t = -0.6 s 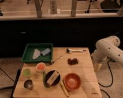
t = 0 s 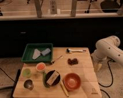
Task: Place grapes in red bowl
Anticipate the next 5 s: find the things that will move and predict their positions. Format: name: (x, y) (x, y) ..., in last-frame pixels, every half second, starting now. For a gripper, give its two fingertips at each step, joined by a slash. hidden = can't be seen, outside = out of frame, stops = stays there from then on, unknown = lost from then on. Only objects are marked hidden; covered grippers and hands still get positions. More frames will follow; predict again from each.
robot's right gripper: (96, 71)/(92, 57) (96, 71)/(92, 57) (96, 71)/(92, 57) (89, 70)/(86, 57) (88, 68)/(84, 56) (86, 67)/(82, 55) (86, 66)/(81, 54) (85, 66)/(80, 55) (84, 66)/(79, 55) (83, 66)/(78, 56) (82, 66)/(77, 56)

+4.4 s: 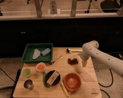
robot's right gripper: (83, 66)/(78, 56) (82, 67)/(77, 56) (82, 66)/(77, 56) (81, 66)/(76, 56) (80, 67)/(76, 57) (80, 67)/(75, 58) (80, 68)/(75, 58) (79, 67)/(75, 59) (78, 65)/(76, 61) (78, 63)/(78, 62) (79, 61)/(79, 60)

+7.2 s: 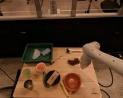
bunch of dark red grapes: (74, 62) (74, 62) (74, 62) (74, 62) (74, 62) (74, 62) (74, 62) (74, 62) (75, 62) (77, 61) (78, 60)
robot's right gripper: (83, 69)/(82, 68) (85, 73)/(79, 66) (86, 70)/(77, 60) (84, 67)/(76, 57) (81, 65)/(74, 56) (79, 66)/(73, 57) (79, 67)/(73, 58) (79, 64)/(76, 61) (77, 63)/(77, 63) (77, 63)/(77, 62) (80, 60)/(79, 60)

